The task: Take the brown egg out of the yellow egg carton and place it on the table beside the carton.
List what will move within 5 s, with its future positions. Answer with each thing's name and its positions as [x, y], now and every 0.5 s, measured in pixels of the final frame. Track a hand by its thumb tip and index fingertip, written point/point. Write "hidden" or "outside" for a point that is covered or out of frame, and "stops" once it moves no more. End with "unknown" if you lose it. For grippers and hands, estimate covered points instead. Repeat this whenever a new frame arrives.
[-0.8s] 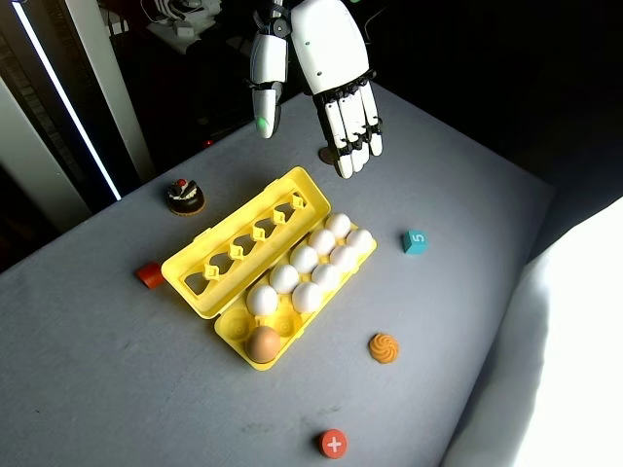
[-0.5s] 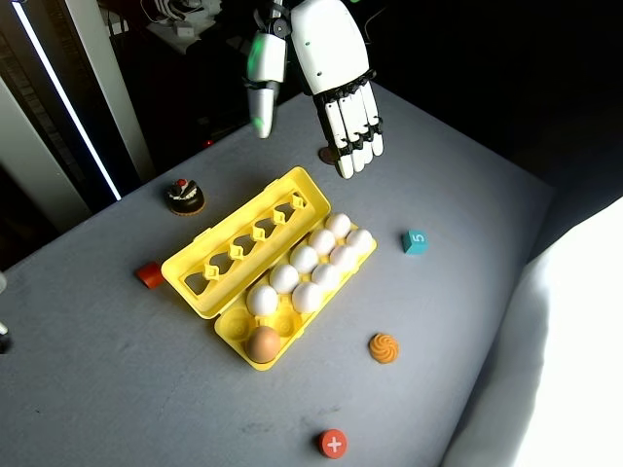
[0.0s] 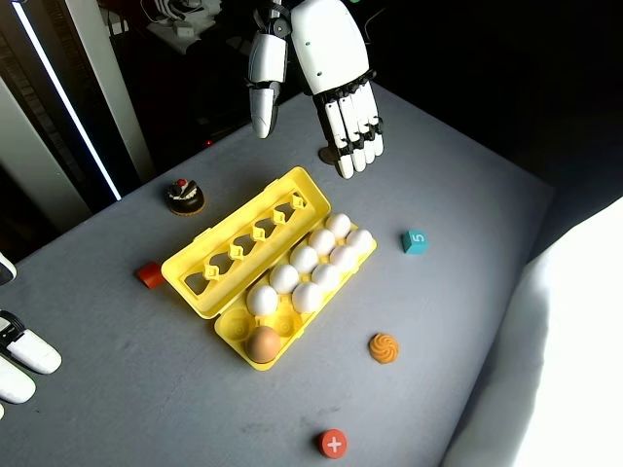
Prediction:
left robot hand: [13, 272]/[56, 364] [35, 246]/[70, 375] [71, 290]/[105, 381] [114, 326]/[149, 383] [194, 328]/[228, 369] [238, 322]/[270, 358] [262, 318]/[295, 352] [250, 327]/[284, 354] [247, 332]/[279, 353] [250, 331]/[281, 351] [255, 327]/[289, 348]

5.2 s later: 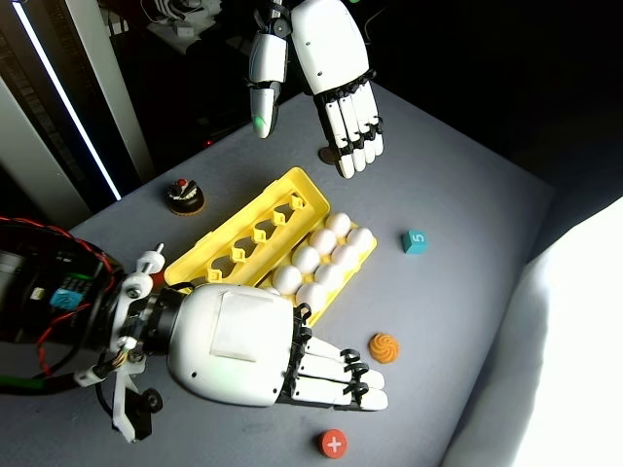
brown egg: hidden hidden hidden hidden hidden hidden [235, 400] [240, 393] [249, 387] [245, 400] [237, 410]
left robot hand: [257, 326]/[292, 347] [218, 387]/[253, 409] [208, 401]/[243, 420] [205, 399]/[239, 420] [204, 397]/[239, 420] [204, 395]/[239, 419] [208, 385]/[246, 416] [204, 379]/[241, 411] [136, 358]/[177, 395] [72, 312]/[88, 359] [51, 286]/[32, 315]

